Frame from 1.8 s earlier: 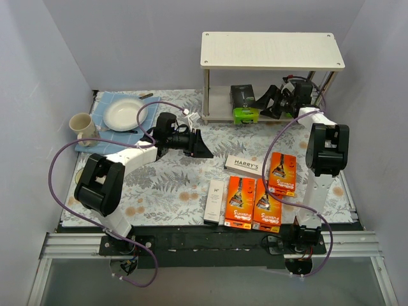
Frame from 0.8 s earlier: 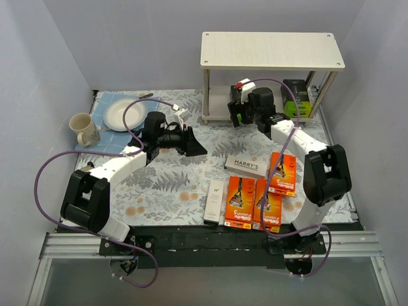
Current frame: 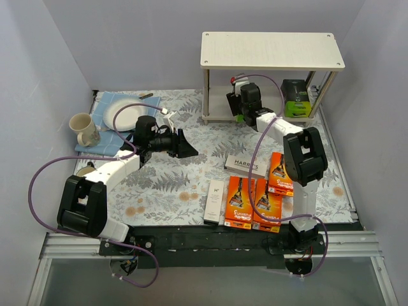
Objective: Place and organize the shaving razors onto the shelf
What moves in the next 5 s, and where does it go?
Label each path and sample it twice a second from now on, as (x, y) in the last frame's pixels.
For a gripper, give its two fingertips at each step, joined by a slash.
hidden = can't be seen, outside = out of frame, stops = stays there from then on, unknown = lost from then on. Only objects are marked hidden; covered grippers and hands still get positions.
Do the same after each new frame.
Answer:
black and green razor box: (247, 103) (258, 102) (266, 101) (270, 100) (272, 100) (270, 101) (271, 101) stops
robot's left gripper: (193, 151)/(198, 152) (191, 154)/(196, 155) (191, 153)/(197, 154) (192, 153)/(197, 154) (191, 151)/(197, 152) (191, 149)/(198, 150) (189, 156)/(196, 157) (188, 158)/(195, 159) stops
robot's right gripper: (236, 106)/(250, 101) (254, 102)/(268, 98) (260, 102)/(275, 97) (262, 102)/(277, 97) (263, 102)/(277, 97) (258, 121)/(276, 113) (253, 117)/(262, 112) (245, 108)/(252, 104) (251, 102)/(257, 99) (249, 100)/(256, 97) (238, 128)/(252, 114)

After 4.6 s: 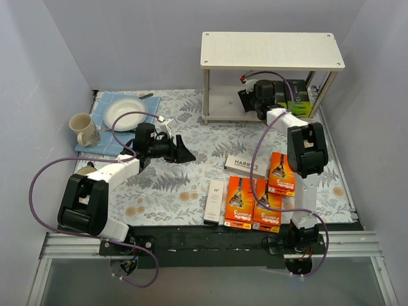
white Harry's razor box: (245, 166) (245, 166) (245, 166) (245, 166) (232, 161) (229, 162) (226, 162) (224, 161) (223, 156) stops
robot's left gripper: (188, 157)/(195, 158) (185, 158)/(196, 161) (182, 160)/(193, 164) (180, 160)/(191, 164) (178, 159)/(189, 163) (179, 163)/(190, 167) (198, 170)/(202, 172) (209, 175)/(211, 176) (215, 168)/(219, 170) (206, 162)/(218, 166) (204, 158)/(221, 162)
robot's right gripper: (246, 102)/(257, 96) (234, 140)/(245, 126) (231, 166)/(237, 149) (234, 173)/(237, 157) (226, 170)/(220, 160) (238, 162)/(225, 149) (239, 160)/(240, 155) (233, 163)/(233, 163) (234, 157)/(234, 157) (236, 160)/(237, 158) (230, 164)/(230, 164)

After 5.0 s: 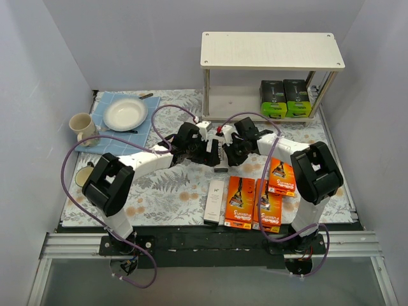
white Harry's razor box: (221, 155) (222, 152) (225, 146) (227, 140) (225, 130) (220, 113) (218, 108) stops
robot's left gripper: (204, 158)/(220, 162) (213, 159)/(230, 167) (209, 157)/(227, 162) (213, 156)/(220, 159) (217, 137)/(224, 139) (216, 115)/(226, 116) (211, 107)/(228, 108) (197, 115)/(205, 114) (193, 147)/(195, 147) (212, 132)/(213, 132) (221, 120)/(222, 119)
robot's right gripper: (230, 164)/(230, 164) (246, 158)/(247, 158) (255, 160)/(256, 160) (257, 160)/(257, 160) (257, 160)/(257, 159) (257, 160)/(258, 159) (259, 163)/(259, 163) (248, 142)/(249, 142) (236, 121)/(236, 121) (231, 107)/(231, 107) (228, 103)/(228, 103)

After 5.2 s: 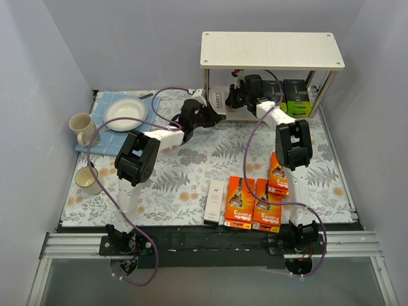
robot's left gripper: (221, 118)/(222, 117) (216, 116)/(217, 115) (212, 118)/(213, 117) (202, 112)/(203, 112) (195, 91)/(196, 91) (204, 97)/(205, 97) (205, 96)/(206, 96) (206, 96)/(207, 96) (211, 93)/(212, 93) (203, 103)/(205, 103) (181, 117)/(192, 115)
robot's right gripper: (226, 103)/(226, 103) (222, 102)/(222, 102) (221, 102)/(221, 102) (227, 103)/(227, 103) (229, 107)/(229, 107) (225, 111)/(225, 111) (222, 112)/(222, 112) (223, 112)/(223, 112) (223, 112)/(223, 112) (228, 112)/(228, 112) (227, 143)/(231, 135)

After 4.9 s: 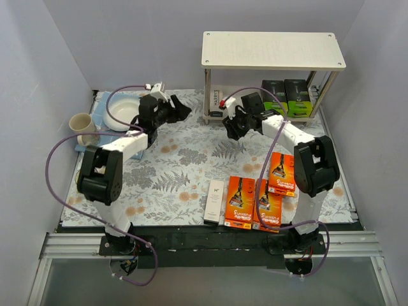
white Harry's razor box: (214, 202) (214, 202) (212, 201) (203, 195) (209, 178) (208, 180) (208, 180) (207, 179) (205, 176) (202, 169) (198, 162)
robot's left gripper: (181, 111)/(191, 110) (177, 152)/(189, 155) (164, 150)/(177, 152) (161, 147)/(173, 148) (164, 146)/(174, 162) (188, 168)/(185, 191) (199, 173)/(196, 192) (204, 173)/(203, 184) (204, 174)/(205, 181) (185, 159)/(193, 158) (175, 155)/(188, 151)
robot's right gripper: (228, 136)/(233, 130) (224, 180)/(213, 163) (224, 194)/(206, 183) (211, 189)/(201, 181) (220, 186)/(217, 180) (219, 185)/(216, 179) (219, 184)/(216, 178) (221, 185)/(219, 178) (224, 175)/(222, 163) (222, 176)/(229, 164) (215, 172)/(217, 171)

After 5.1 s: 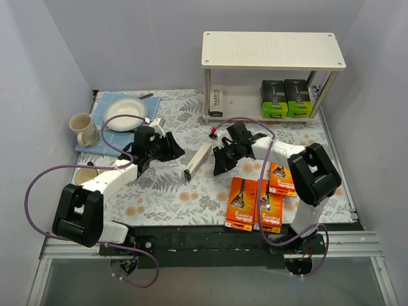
white Harry's razor box: (198, 161) (195, 160) (182, 155) (181, 155) (184, 152) (189, 149) (188, 152) (187, 155) (190, 157) (192, 156) (193, 156)
robot's left gripper: (178, 153)/(184, 152) (177, 161)/(179, 161) (162, 158)/(163, 158) (167, 137)/(181, 141) (173, 151)/(186, 159) (183, 155)/(189, 156) (176, 162)/(189, 152) (168, 160)/(171, 158) (187, 171)/(188, 170) (167, 168)/(177, 164) (147, 164)/(156, 158)
robot's right gripper: (214, 173)/(215, 173) (205, 159)/(205, 159) (188, 159)/(188, 159) (199, 154)/(199, 154) (217, 151)/(217, 151) (225, 154)/(225, 154) (224, 162)/(230, 160) (194, 166)/(208, 163) (199, 166)/(214, 164) (198, 164)/(213, 156) (192, 173)/(205, 161)

